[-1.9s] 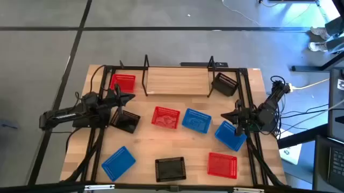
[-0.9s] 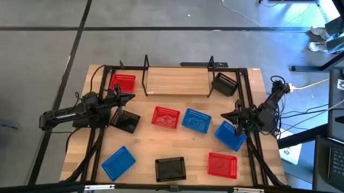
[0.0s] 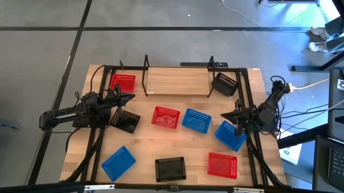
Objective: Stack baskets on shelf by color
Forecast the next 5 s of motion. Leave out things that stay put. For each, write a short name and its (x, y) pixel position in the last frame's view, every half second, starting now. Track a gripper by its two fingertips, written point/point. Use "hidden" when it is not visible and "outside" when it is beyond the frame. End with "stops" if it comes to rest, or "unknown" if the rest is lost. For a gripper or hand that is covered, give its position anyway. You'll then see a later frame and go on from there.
robot's left gripper: (135, 95)/(135, 95) (135, 95)/(135, 95) (135, 95)/(135, 95) (133, 93)/(133, 93) (137, 104)/(137, 104) (136, 109)/(136, 109) (136, 111)/(136, 111) (135, 119)/(137, 120) (137, 124)/(139, 125) stops
robot's right gripper: (221, 115)/(221, 114) (222, 109)/(222, 109) (223, 107)/(223, 106) (224, 103)/(224, 103) (229, 97)/(229, 97) (227, 122)/(227, 121) (227, 125)/(227, 125) (226, 124)/(226, 124) stops

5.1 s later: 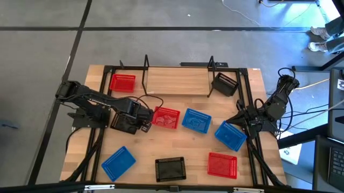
black plastic basket: (125, 122) (125, 122) (128, 119) (132, 111) (139, 95) (156, 79) (164, 81) (163, 81) stops
robot's left gripper: (138, 126)/(140, 127) (137, 127)/(140, 128) (136, 131)/(136, 131) (135, 118)/(135, 118) (147, 104)/(147, 104) (162, 87)/(162, 87) (164, 90)/(164, 90) (162, 89)/(162, 89) (162, 87)/(162, 88) (180, 85)/(180, 86) (176, 80)/(176, 80)
robot's right gripper: (226, 122)/(226, 122) (226, 122)/(226, 122) (226, 121)/(226, 120) (226, 120)/(226, 120) (226, 102)/(227, 102) (227, 99)/(228, 99) (230, 94)/(230, 94) stops

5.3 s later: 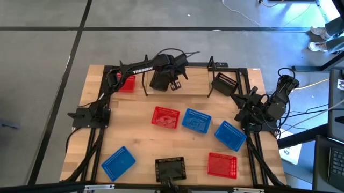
robot's left gripper: (174, 79)/(174, 79) (172, 79)/(172, 79) (169, 77)/(169, 77) (173, 79)/(173, 79) (175, 86)/(175, 86) (172, 88)/(172, 88) (170, 89)/(170, 89) (164, 97)/(164, 97) (163, 97)/(163, 97) (163, 97)/(163, 97) (161, 102)/(161, 102)
robot's right gripper: (230, 94)/(230, 94) (230, 94)/(230, 94) (230, 94)/(230, 94) (231, 93)/(231, 92) (235, 87)/(235, 87) (233, 94)/(234, 94) (234, 120)/(234, 120) (238, 118)/(238, 118) (231, 117)/(232, 116) (223, 115)/(225, 113) (207, 113)/(209, 111)

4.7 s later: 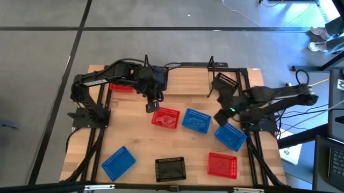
blue plastic basket: (197, 121) (197, 121) (194, 116) (191, 111) (188, 103) (183, 84) (180, 75) (180, 73) (180, 73) (180, 75) (178, 79)
robot's left gripper: (161, 98)/(161, 98) (161, 104)/(161, 104) (160, 106)/(160, 106) (160, 106)/(160, 106) (159, 107)/(159, 107) (159, 102)/(159, 102) (159, 100)/(159, 100) (159, 101)/(159, 101) (159, 96)/(159, 96) stops
robot's right gripper: (216, 116)/(218, 114) (205, 113)/(207, 111) (203, 116)/(204, 113) (201, 114)/(201, 114) (195, 97)/(195, 97) (191, 86)/(191, 86) (185, 79)/(185, 79) (186, 78)/(186, 78) stops

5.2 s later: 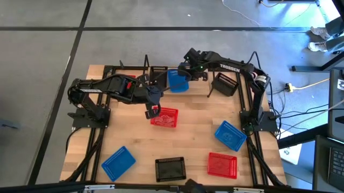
red plastic basket: (164, 117) (164, 117) (164, 117) (164, 117) (164, 117) (164, 117) (164, 117) (164, 117) (166, 114) (168, 110) (170, 107)
robot's left gripper: (159, 96)/(159, 96) (159, 96)/(159, 96) (151, 96)/(151, 96) (151, 100)/(151, 101) stops
robot's right gripper: (185, 80)/(187, 80) (186, 78)/(189, 78) (193, 84)/(195, 82) (196, 105)/(195, 102) (182, 111)/(180, 109) (182, 119)/(179, 117) (178, 120)/(176, 119) (178, 121)/(175, 120) (178, 122)/(176, 121) (178, 117)/(178, 117) (177, 118)/(177, 118)

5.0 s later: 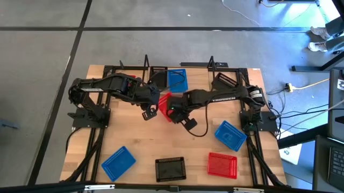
red plastic basket: (170, 107) (185, 87) (190, 81) (197, 73) (198, 74) (198, 77) stops
robot's left gripper: (152, 100)/(152, 101) (148, 95)/(148, 97) (144, 88)/(144, 89) (143, 86)/(144, 88) (143, 83)/(144, 84) (143, 81)/(144, 83) (143, 81)/(144, 83) (142, 85)/(143, 87) (138, 112)/(139, 114) (134, 127)/(135, 128) (137, 130)/(138, 131)
robot's right gripper: (177, 118)/(177, 118) (187, 102)/(187, 102) (198, 85)/(198, 85) (198, 81)/(198, 81) (198, 83)/(198, 83) (198, 85)/(198, 85) (198, 87)/(198, 85) (201, 87)/(201, 84) (198, 86)/(197, 83) (203, 95)/(201, 93) (218, 104)/(216, 101)

